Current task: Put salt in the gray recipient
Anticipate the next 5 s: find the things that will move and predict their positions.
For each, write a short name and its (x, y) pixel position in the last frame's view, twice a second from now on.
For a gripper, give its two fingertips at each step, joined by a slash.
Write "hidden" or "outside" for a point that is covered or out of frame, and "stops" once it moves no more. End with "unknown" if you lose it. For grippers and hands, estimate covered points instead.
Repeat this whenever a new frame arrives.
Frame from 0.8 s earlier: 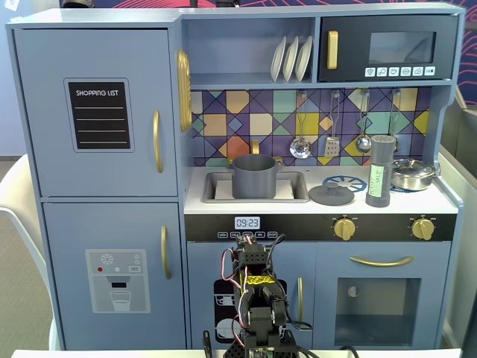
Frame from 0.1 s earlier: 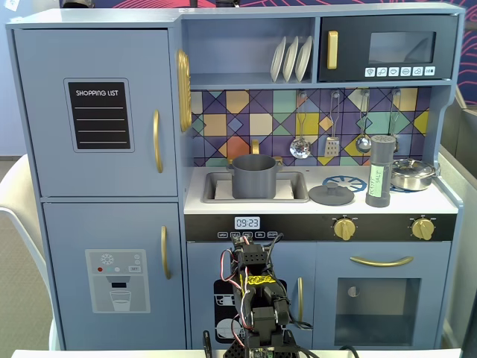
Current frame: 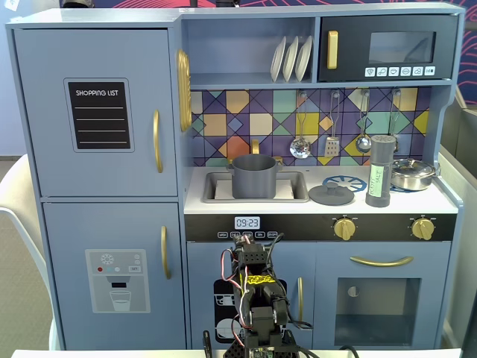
gray salt shaker with green label: (380, 171) (380, 171) (380, 171) (380, 171) (380, 171) (354, 151) (315, 133) (254, 124) (235, 124) (233, 126) (239, 126)
black robot gripper: (243, 250)/(248, 250) (303, 216)/(313, 218) (347, 172)/(369, 174) (365, 171)/(387, 174) (375, 167)/(398, 169) (349, 146)/(371, 153) (312, 123)/(328, 138) (259, 112)/(252, 134) (243, 113)/(228, 134) (242, 115)/(225, 135) (246, 115)/(233, 134)

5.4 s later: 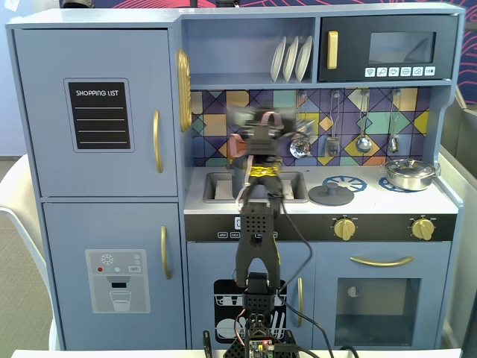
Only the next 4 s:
gray salt shaker with green label: (265, 120) (350, 134) (373, 158) (379, 167) (380, 170) stops
black robot gripper: (265, 109)/(265, 132) (343, 128)/(366, 134) (366, 151)/(390, 151) (372, 160)/(396, 161) (374, 164)/(397, 164) (371, 167)/(395, 169) (324, 191)/(342, 193) (250, 228)/(255, 228) (248, 250)/(253, 250)

